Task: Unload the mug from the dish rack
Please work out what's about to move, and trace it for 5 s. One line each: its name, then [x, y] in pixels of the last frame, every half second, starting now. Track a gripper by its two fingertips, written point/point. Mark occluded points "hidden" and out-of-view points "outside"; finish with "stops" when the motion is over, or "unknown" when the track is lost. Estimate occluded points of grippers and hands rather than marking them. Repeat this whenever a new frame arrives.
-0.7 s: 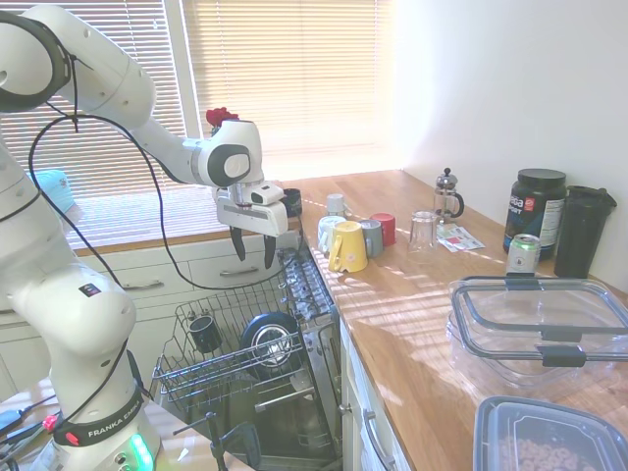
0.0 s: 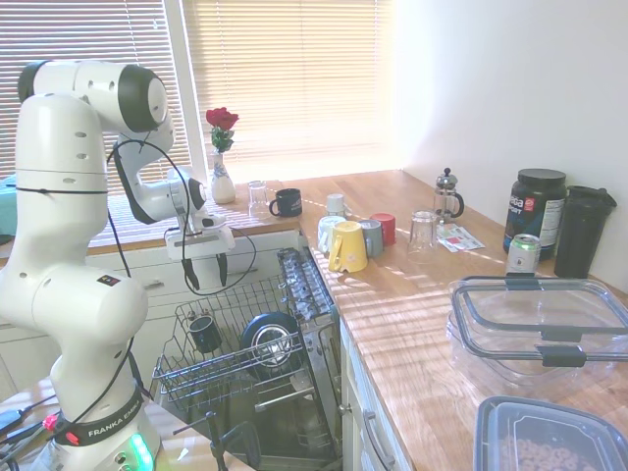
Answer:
dark mug: [205, 333] [205, 333] [205, 333] [207, 332] [210, 331] [209, 331] [210, 328] [212, 319] [218, 294] [232, 269] [249, 240]
gripper: [225, 281]/[201, 284] [222, 313]/[198, 321] [228, 332]/[204, 340] [231, 334]/[207, 342] [229, 336]/[208, 344] [226, 337]/[216, 341] [220, 338]/[219, 339] [219, 327]/[218, 327] [225, 305]/[224, 305] [233, 280]/[233, 280] [252, 254]/[252, 254]

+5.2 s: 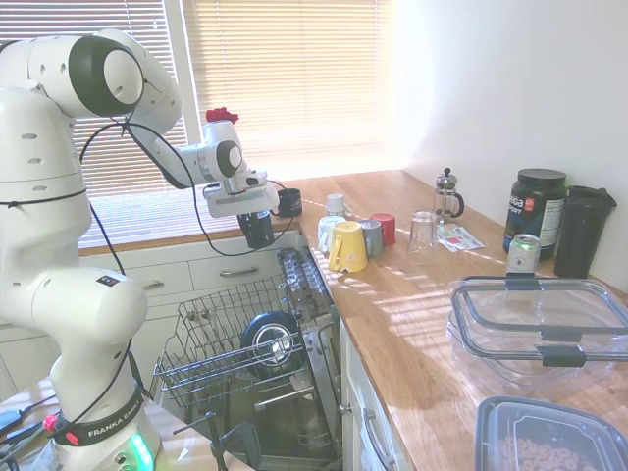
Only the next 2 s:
dark mug: [256, 229] [280, 213] [294, 215] [308, 217] [317, 218]
gripper: [257, 241]/[256, 241] [279, 223]/[278, 223] [295, 227]/[294, 227] [307, 226]/[307, 226] [316, 227]/[315, 227]

